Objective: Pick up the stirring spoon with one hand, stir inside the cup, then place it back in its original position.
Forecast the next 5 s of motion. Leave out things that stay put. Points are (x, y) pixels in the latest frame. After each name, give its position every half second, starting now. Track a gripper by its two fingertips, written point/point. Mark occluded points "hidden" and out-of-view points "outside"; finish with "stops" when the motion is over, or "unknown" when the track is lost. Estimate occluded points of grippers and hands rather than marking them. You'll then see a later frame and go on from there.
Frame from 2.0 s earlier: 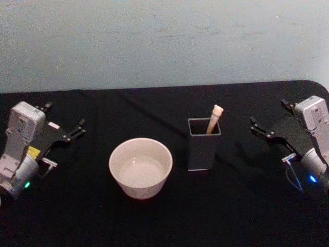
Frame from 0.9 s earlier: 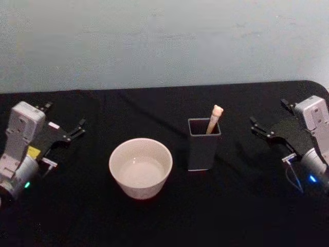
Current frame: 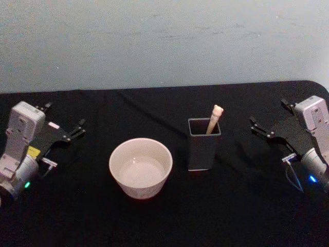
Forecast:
metal spoon with beige handle: (209, 132) (209, 132) (209, 132) (209, 132) (209, 132) (209, 132) (209, 132) (209, 132) (209, 132) (208, 122) (210, 97)
robot's right gripper: (254, 119)/(284, 103) (254, 119)/(284, 103) (242, 120)/(270, 103) (219, 128)/(241, 111) (203, 119)/(225, 104) (201, 118)/(223, 103) (203, 116)/(221, 104) (209, 112)/(216, 107) (209, 112)/(214, 108) (208, 100)/(213, 96) (215, 72)/(221, 67)

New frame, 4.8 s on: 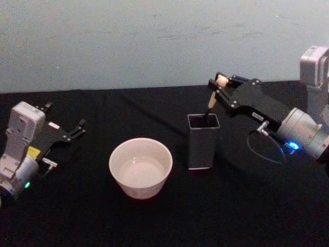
metal spoon with beige handle: (210, 105) (210, 85) (178, 92) (157, 121) (142, 141) (141, 144) (147, 147) (152, 155) (144, 159) (143, 148) (152, 145)
robot's right gripper: (213, 81)/(218, 77) (213, 62)/(219, 57) (180, 70)/(185, 64) (146, 103)/(151, 96) (136, 125)/(140, 118) (134, 130)/(137, 123) (140, 129)/(144, 122) (150, 140)/(154, 132) (135, 146)/(139, 139) (137, 129)/(141, 123) (146, 127)/(150, 121)

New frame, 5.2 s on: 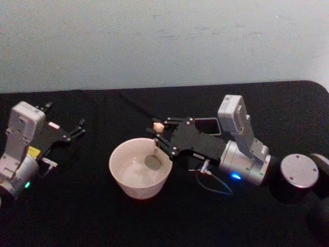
metal spoon with beige handle: (155, 146) (149, 162) (139, 156) (145, 144) (154, 148) (157, 150) (150, 148) (143, 146) (144, 151) (147, 158) (150, 165)
robot's right gripper: (150, 130)/(154, 123) (144, 146)/(148, 139) (130, 138)/(134, 131) (138, 126)/(142, 120) (149, 126)/(153, 120) (153, 141)/(157, 134) (136, 148)/(140, 141) (135, 129)/(139, 122) (139, 125)/(143, 119) (153, 127)/(157, 121) (145, 147)/(149, 140)

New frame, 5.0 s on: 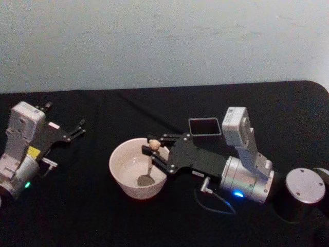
metal spoon with beige handle: (150, 165) (143, 153) (143, 143) (149, 130) (169, 103) (196, 87) (208, 89) (209, 94) (211, 100) (209, 113) (207, 124)
robot's right gripper: (145, 147)/(149, 140) (131, 137)/(136, 130) (137, 127)/(142, 121) (141, 120)/(146, 114) (165, 79)/(170, 73) (201, 63)/(208, 58) (210, 65)/(217, 60) (211, 70)/(217, 65) (211, 77)/(218, 72) (208, 90)/(214, 85) (207, 102)/(213, 98)

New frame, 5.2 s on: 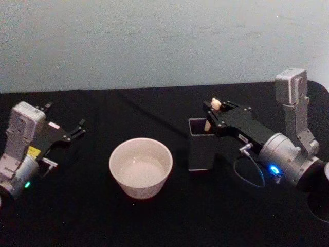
metal spoon with beige handle: (207, 128) (206, 131) (206, 135) (206, 135) (207, 134) (209, 132) stops
robot's right gripper: (207, 105)/(213, 102) (206, 110)/(212, 107) (205, 114)/(211, 111) (205, 115)/(211, 112) (201, 116)/(214, 110) (195, 119)/(220, 107) (197, 106)/(225, 93) (231, 77)/(263, 68) (229, 114)/(259, 103) (227, 121)/(256, 110) (227, 120)/(256, 109)

